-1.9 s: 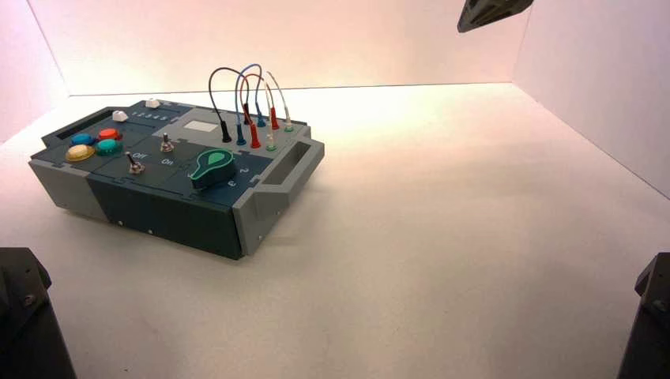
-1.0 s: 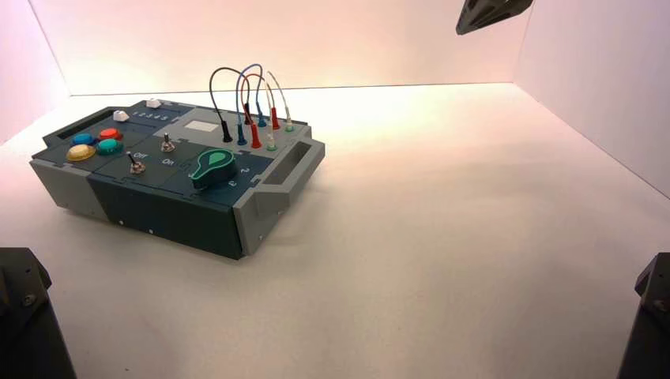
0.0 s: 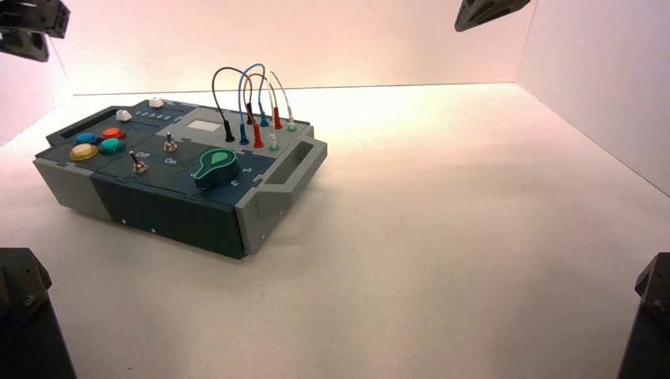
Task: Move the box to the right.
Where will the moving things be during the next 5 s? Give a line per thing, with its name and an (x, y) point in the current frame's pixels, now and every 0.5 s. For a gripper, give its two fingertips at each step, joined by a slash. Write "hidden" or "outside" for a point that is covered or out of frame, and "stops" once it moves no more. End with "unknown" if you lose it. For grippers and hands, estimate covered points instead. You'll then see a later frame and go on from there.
grey control box with buttons and wires: (182, 173) (185, 172) (185, 172) (186, 172) (189, 172) (192, 172) (200, 173) (215, 177) (236, 186) stops
robot's left gripper: (26, 52)/(26, 52) (36, 86)/(37, 86) (46, 93)/(46, 93) (81, 104)/(81, 104) (86, 114)/(86, 114) (96, 122)/(96, 122) (116, 119)/(116, 119) (129, 118)/(129, 118) (165, 115)/(165, 115) stops
robot's right gripper: (466, 19)/(466, 19) (465, 20)/(466, 20) (464, 25)/(465, 26) (463, 27)/(464, 27) (464, 29)/(464, 29) (461, 36)/(462, 36) (461, 37)/(462, 37) (461, 37)/(462, 37) (462, 38)/(462, 38) (421, 72)/(421, 72) (405, 100)/(406, 101)

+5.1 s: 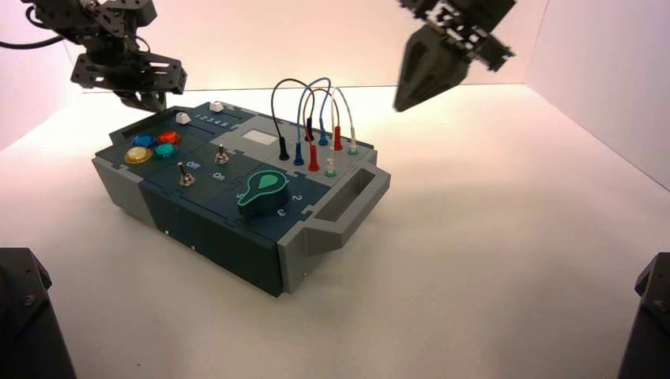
grey control box with buttons and wires: (239, 189) (237, 189) (237, 189) (237, 189) (237, 189) (237, 189) (237, 189) (238, 189) (240, 189) (247, 186) (252, 183)
robot's left gripper: (163, 111)/(163, 111) (151, 115)/(151, 115) (150, 118)/(150, 118) (150, 118)/(150, 118) (148, 116)/(149, 116) (154, 105)/(154, 105) (141, 116)/(141, 116) (141, 128)/(142, 128) (142, 124)/(142, 124) (156, 109)/(156, 109) (156, 108)/(156, 108)
robot's right gripper: (400, 103)/(401, 103) (350, 144)/(351, 144) (350, 166)/(351, 167) (358, 184)/(358, 184) (365, 173)/(365, 173) (366, 160)/(366, 160) (361, 158)/(361, 158) (353, 187)/(353, 187) (353, 185)/(354, 185) (374, 167)/(374, 167) (401, 147)/(401, 147)

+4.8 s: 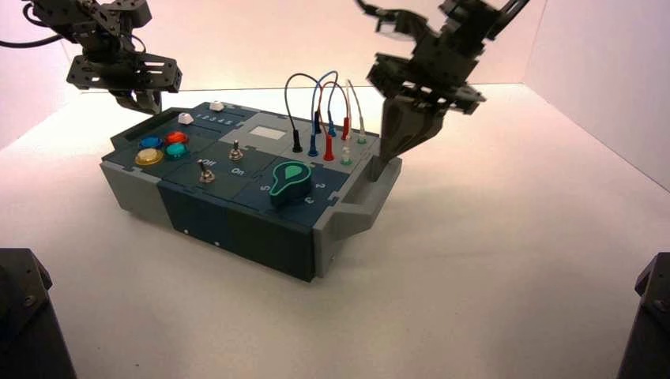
grey control box with buttons and wires: (252, 183) (252, 183) (252, 183) (252, 183) (252, 183) (252, 183) (261, 181) (271, 179) (274, 178) stops
robot's left gripper: (156, 109)/(157, 109) (155, 108)/(155, 108) (155, 109)/(155, 109) (156, 114)/(156, 114) (155, 116)/(155, 116) (160, 109)/(160, 109) (178, 102)/(179, 102) (153, 112)/(153, 112) (150, 113)/(151, 113) (150, 114)/(151, 114) (173, 117)/(173, 117)
robot's right gripper: (386, 155)/(386, 155) (401, 147)/(402, 147) (378, 141)/(378, 141) (365, 171)/(366, 171) (367, 173)/(368, 173) (376, 164)/(377, 164) (381, 162)/(381, 162) (398, 152)/(399, 152) (423, 137)/(423, 137) (420, 128)/(420, 128) (413, 130)/(414, 130)

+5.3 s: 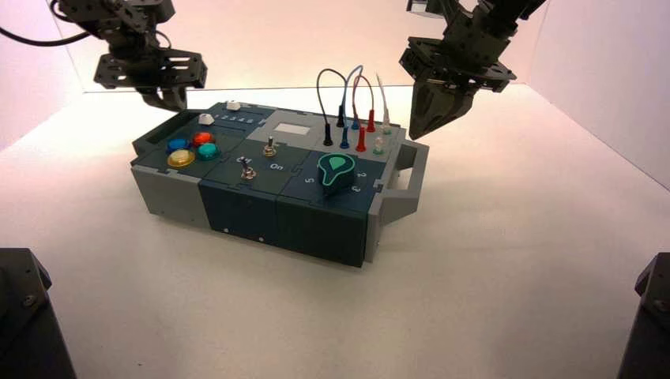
grey control box with buttons and wires: (281, 179) (281, 179) (282, 179) (284, 179) (284, 179) (284, 179) (284, 179) (284, 179) (301, 174) stops
robot's left gripper: (187, 109)/(187, 109) (208, 108)/(209, 108) (182, 110)/(182, 110) (174, 123)/(175, 123) (203, 106)/(203, 106) (212, 107)/(212, 107) (210, 101)/(210, 101) (207, 102)/(208, 102) (188, 100)/(188, 100) (184, 101)/(185, 101) (181, 62)/(181, 62)
robot's right gripper: (415, 134)/(415, 134) (415, 137)/(415, 137) (409, 147)/(410, 147) (407, 158)/(407, 158) (407, 158)/(407, 158) (406, 157)/(407, 157) (409, 155)/(409, 155) (412, 153)/(412, 153) (434, 140)/(434, 140) (456, 116)/(456, 116) (457, 63)/(458, 63)

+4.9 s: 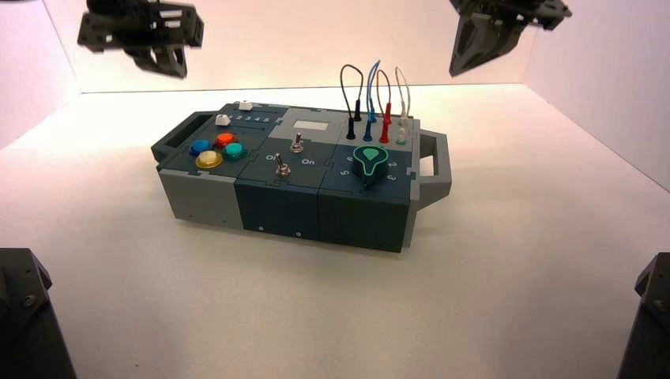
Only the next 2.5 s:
robot's left gripper: (181, 72)/(182, 72) outside outside outside outside outside
robot's right gripper: (457, 69)/(458, 69) (461, 44)/(461, 44) (461, 39)/(461, 39) outside (507, 3)/(508, 3) (520, 11)/(521, 11)

